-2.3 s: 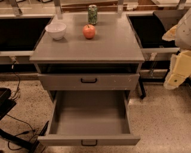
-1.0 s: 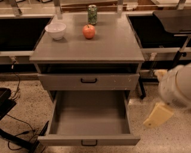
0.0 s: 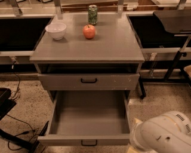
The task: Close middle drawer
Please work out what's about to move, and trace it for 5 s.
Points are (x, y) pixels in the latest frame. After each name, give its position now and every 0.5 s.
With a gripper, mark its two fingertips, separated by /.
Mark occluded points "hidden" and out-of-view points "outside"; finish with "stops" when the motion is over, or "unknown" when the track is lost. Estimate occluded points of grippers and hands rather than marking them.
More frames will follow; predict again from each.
grey drawer with black handle: (90, 118) (90, 118) (90, 118) (90, 118) (90, 118) (90, 118) (90, 117) (90, 114) (90, 112) (90, 109) (90, 107)
robot gripper with yellow fingers: (135, 119)/(127, 152) (133, 130)/(126, 152) (131, 140)/(125, 152) (129, 144)/(123, 152) (123, 150)/(119, 152) (118, 148)/(115, 152) (115, 144)/(113, 149) (113, 141)/(111, 145) (111, 137)/(110, 141) (108, 131)/(107, 133) (107, 127)/(106, 129)

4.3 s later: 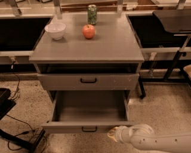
grey drawer with black handle: (90, 110) (90, 107) (90, 105) (90, 103) (90, 101) (90, 99) (90, 97) (90, 95) stops
robot gripper with yellow fingers: (108, 132)/(107, 135) (107, 128)/(107, 131) (106, 124)/(105, 126) (105, 120)/(104, 122) (103, 116)/(102, 118) (103, 114)/(103, 116) (102, 109)/(101, 111) (101, 105)/(100, 108) (100, 105)/(100, 108) (100, 105)/(100, 108) (102, 102)/(98, 113)

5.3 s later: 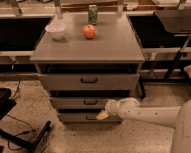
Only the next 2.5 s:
robot gripper with yellow fingers: (103, 100)/(96, 118) (102, 103)/(97, 115) (101, 105)/(99, 111) (108, 108)/(106, 115) (115, 111)/(113, 118) (119, 113)/(117, 120)

